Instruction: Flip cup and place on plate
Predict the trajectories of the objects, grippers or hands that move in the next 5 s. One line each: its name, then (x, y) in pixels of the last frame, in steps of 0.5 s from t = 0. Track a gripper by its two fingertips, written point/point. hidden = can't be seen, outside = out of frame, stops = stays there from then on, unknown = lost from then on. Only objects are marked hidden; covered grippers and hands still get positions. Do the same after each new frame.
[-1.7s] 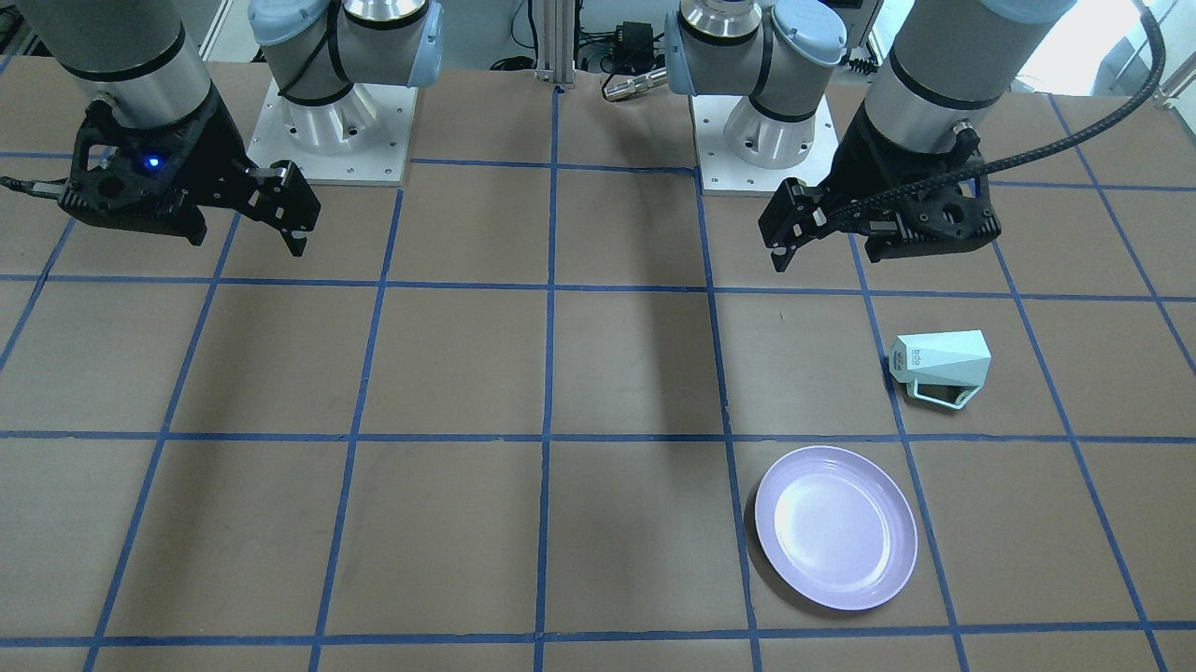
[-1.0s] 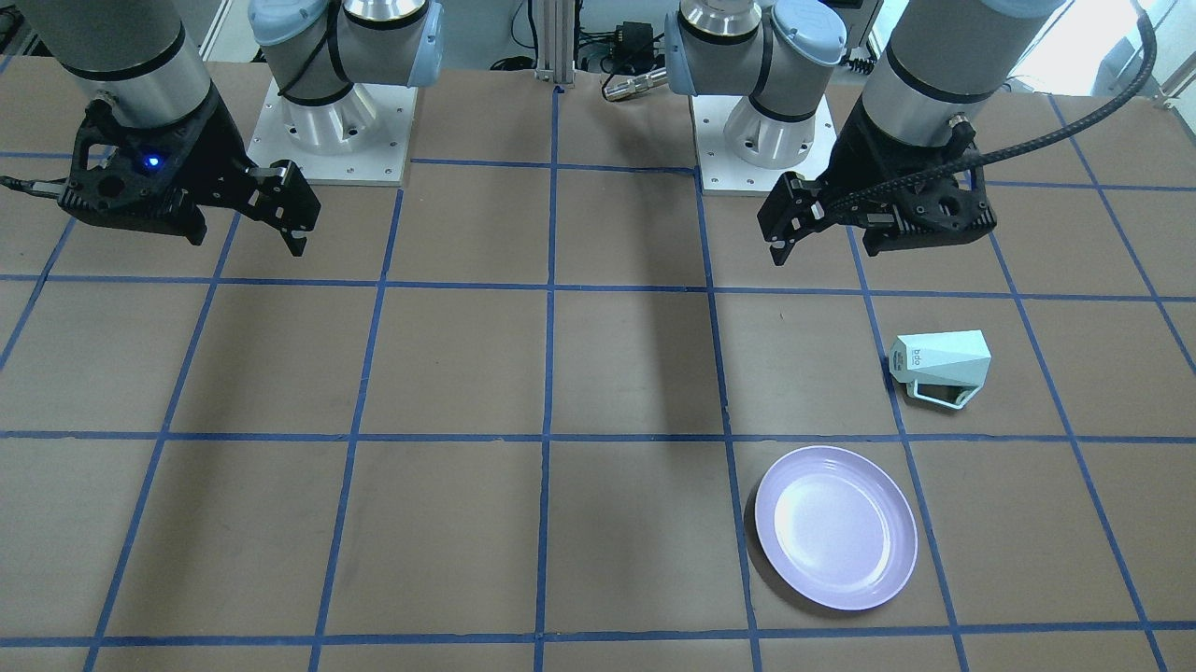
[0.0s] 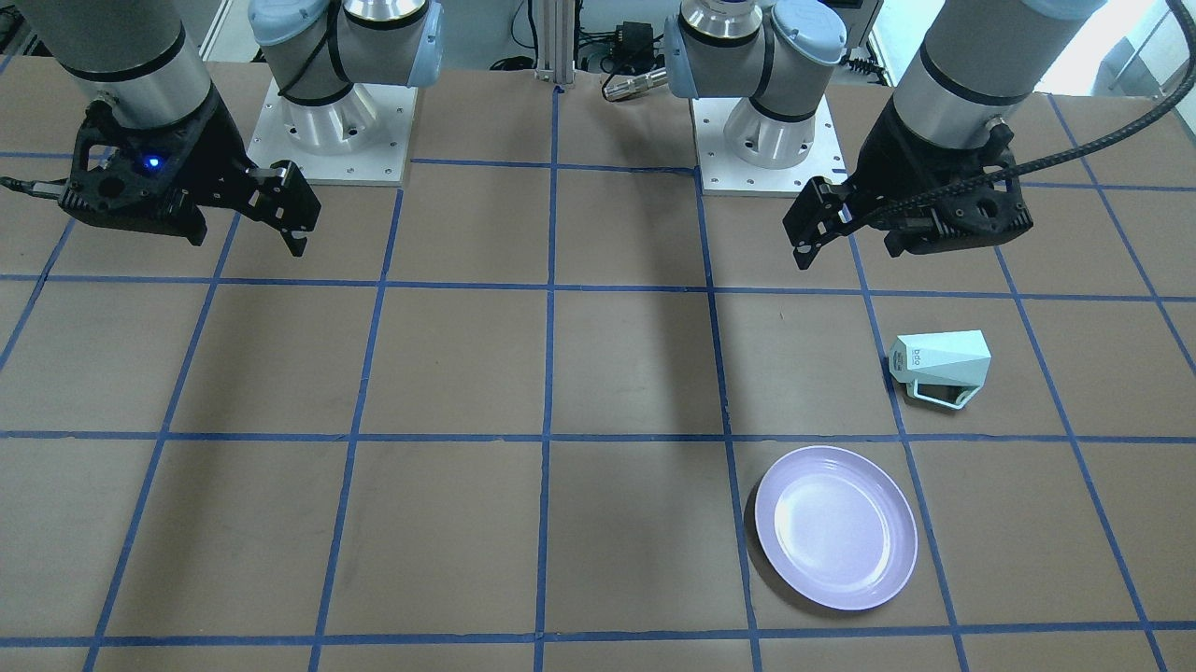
robot's left gripper: (884, 253)/(802, 264) (910, 259)/(829, 271) (1001, 259)/(926, 276) (1077, 267)/(1013, 278) (1081, 289)/(1027, 284) (1065, 312)/(1024, 300) (1037, 331)/(1002, 317) (1004, 346)/(975, 332) (977, 354)/(953, 340) (959, 361)/(939, 347) (948, 360)/(936, 353)

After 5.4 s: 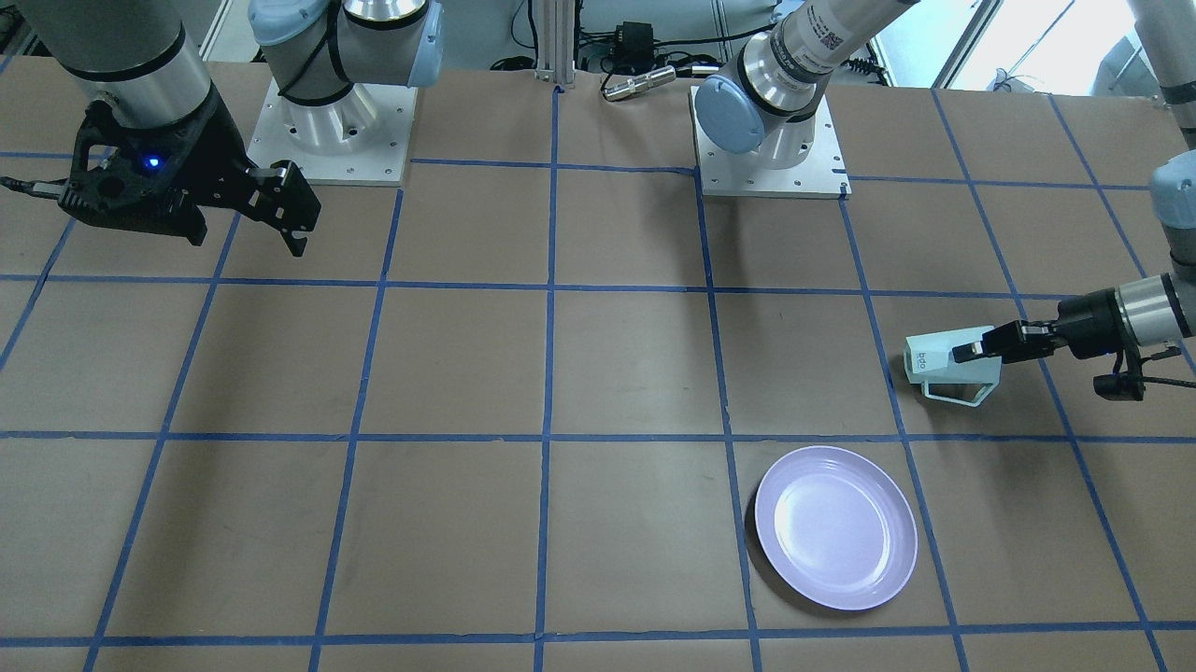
mint green faceted cup: (953, 362) (996, 371) (1040, 380) (1016, 427) (964, 489) (913, 505) (875, 517) stops
robot's left gripper: (960, 358)/(954, 356) (987, 356)/(984, 356) (1034, 362)/(1029, 362) (1018, 425)/(1010, 425) (946, 468)/(938, 467) (883, 496)/(875, 494) (855, 507)/(847, 506) (839, 510)/(831, 508) (870, 509)/(812, 499) (913, 455)/(828, 443) (938, 374)/(846, 367)

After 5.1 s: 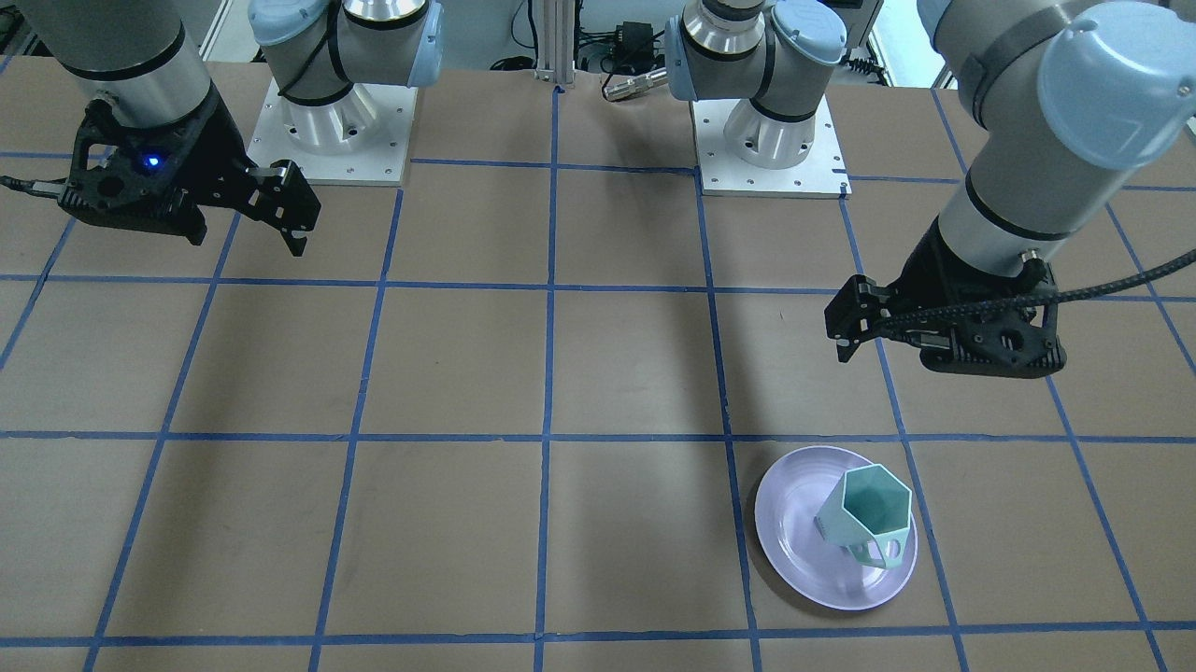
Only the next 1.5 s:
robot's left gripper: (934, 361)/(842, 355) (902, 330)/(811, 322) (901, 297)/(810, 289) (893, 293)/(804, 286)

